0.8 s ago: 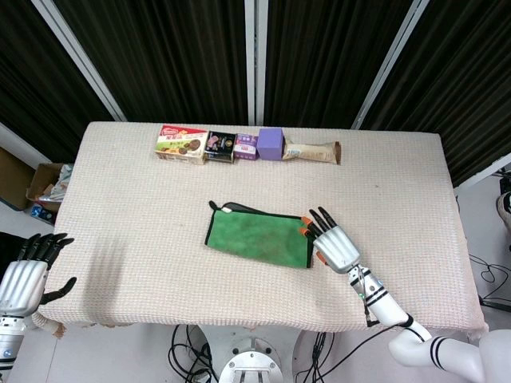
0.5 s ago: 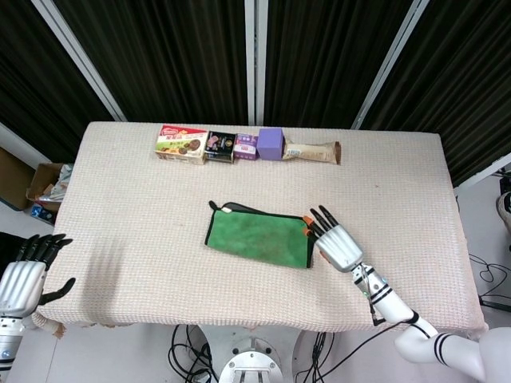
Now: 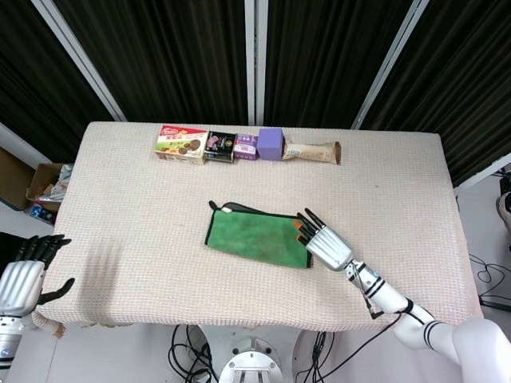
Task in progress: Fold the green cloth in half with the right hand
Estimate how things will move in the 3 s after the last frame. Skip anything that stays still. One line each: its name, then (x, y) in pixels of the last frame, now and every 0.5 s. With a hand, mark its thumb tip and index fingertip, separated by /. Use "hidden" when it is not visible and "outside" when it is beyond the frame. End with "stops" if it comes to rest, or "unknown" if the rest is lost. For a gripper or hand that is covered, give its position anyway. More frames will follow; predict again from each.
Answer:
green cloth with black trim: (259, 237) (259, 237) (280, 239) (287, 242) (277, 238) stops
right robot hand: (307, 245)/(298, 238) (301, 243)/(294, 239) (324, 242)/(319, 238) (316, 236)/(310, 231) (260, 230)/(255, 225) (252, 229)/(233, 209) (347, 232)/(334, 194)

